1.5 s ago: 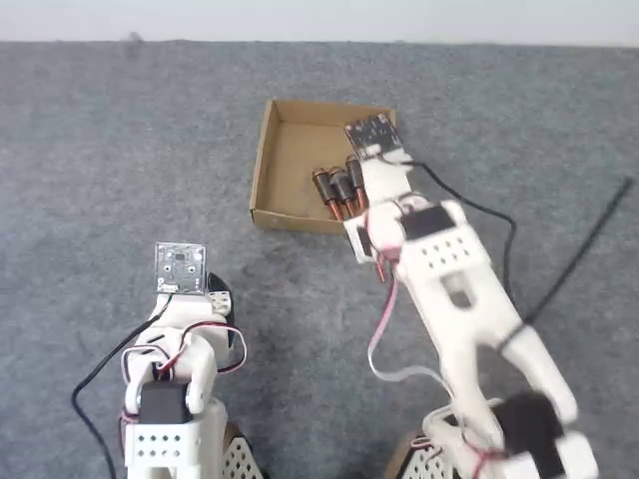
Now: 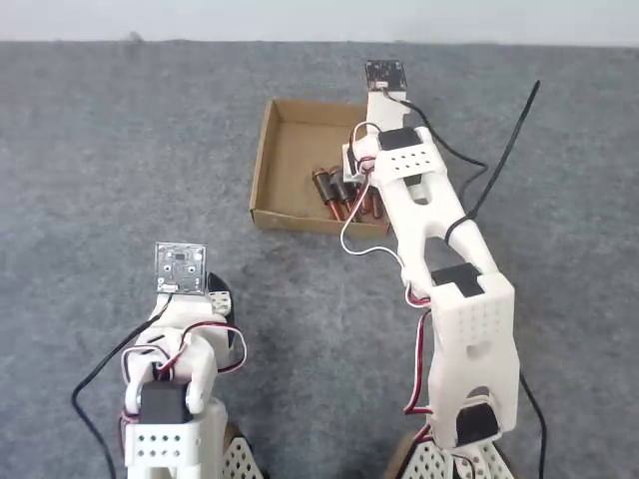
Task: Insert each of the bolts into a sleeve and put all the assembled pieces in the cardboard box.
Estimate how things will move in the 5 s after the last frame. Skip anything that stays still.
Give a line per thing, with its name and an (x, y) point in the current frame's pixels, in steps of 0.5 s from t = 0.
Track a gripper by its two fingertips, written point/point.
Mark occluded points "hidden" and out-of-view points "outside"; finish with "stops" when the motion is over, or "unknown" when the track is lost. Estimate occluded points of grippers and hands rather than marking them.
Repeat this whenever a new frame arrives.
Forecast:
copper bolt in black sleeve: (326, 193) (326, 193) (314, 197) stops
copper bolt in black sleeve: (344, 192) (344, 192) (332, 195) stops
copper bolt in black sleeve: (357, 182) (357, 182) (343, 186) stops
left gripper: (203, 275)/(211, 273) (203, 275)/(211, 273) (203, 275)/(211, 273) (203, 275)/(211, 273) (202, 275)/(210, 273) (201, 277)/(209, 275) (202, 278)/(210, 276) (202, 278)/(210, 276) (202, 278)/(210, 276) (201, 280)/(209, 278) (200, 290)/(208, 288)
right gripper: (362, 177)/(380, 176) (360, 178)/(380, 177) (367, 180)/(389, 178) (374, 201)/(396, 199) (390, 255)/(410, 252) (421, 292)/(439, 289) (457, 260)/(472, 259) (478, 235)/(489, 236) (482, 238)/(491, 240) (465, 259)/(474, 260) (455, 277)/(464, 278)

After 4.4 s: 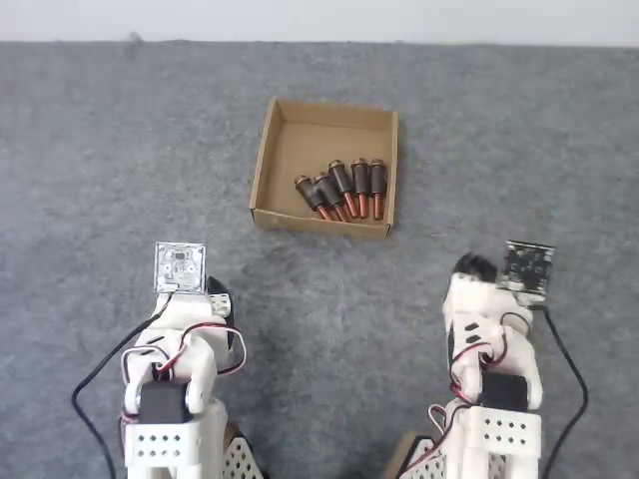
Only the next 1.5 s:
left gripper: (202, 278)/(210, 276) (200, 288)/(208, 286) (199, 298)/(207, 296) (198, 306)/(206, 304)
right gripper: (467, 255)/(476, 256) (457, 274)/(466, 275) (447, 292)/(456, 293) (438, 306)/(447, 307)

